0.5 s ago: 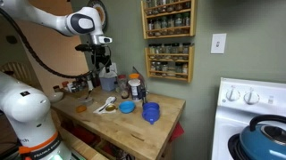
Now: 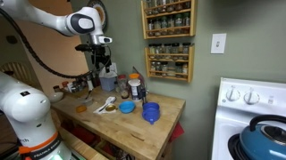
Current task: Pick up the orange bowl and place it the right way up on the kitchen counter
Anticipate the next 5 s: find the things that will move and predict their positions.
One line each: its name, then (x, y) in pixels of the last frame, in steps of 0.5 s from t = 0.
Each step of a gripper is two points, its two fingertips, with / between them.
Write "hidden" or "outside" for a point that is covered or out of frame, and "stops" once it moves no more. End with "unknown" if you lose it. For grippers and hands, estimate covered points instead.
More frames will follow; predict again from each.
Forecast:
gripper: (108, 72)/(99, 71) (108, 72)/(99, 71) (108, 72)/(99, 71) (106, 74)/(97, 72) (88, 90)/(81, 84) (82, 95)/(76, 88) (84, 95)/(78, 87) (80, 106)/(72, 98) (80, 109)/(72, 101) (84, 115)/(78, 106) (84, 113)/(80, 104)

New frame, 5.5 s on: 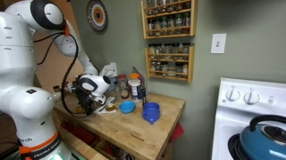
small orange bowl: (81, 109) (80, 109) (80, 108) (82, 103) (86, 101) (92, 101) (97, 100) (101, 105) (102, 108) (103, 115) (107, 117)
gripper: (83, 114)/(79, 105) (81, 112)/(78, 104) (78, 109)/(77, 105) (80, 103)/(80, 103) (88, 98)/(88, 98) (91, 98)/(91, 98) (97, 102)/(97, 102) (100, 105)/(100, 105) (103, 111)/(103, 111) (105, 115)/(105, 116) (107, 112)/(108, 113)

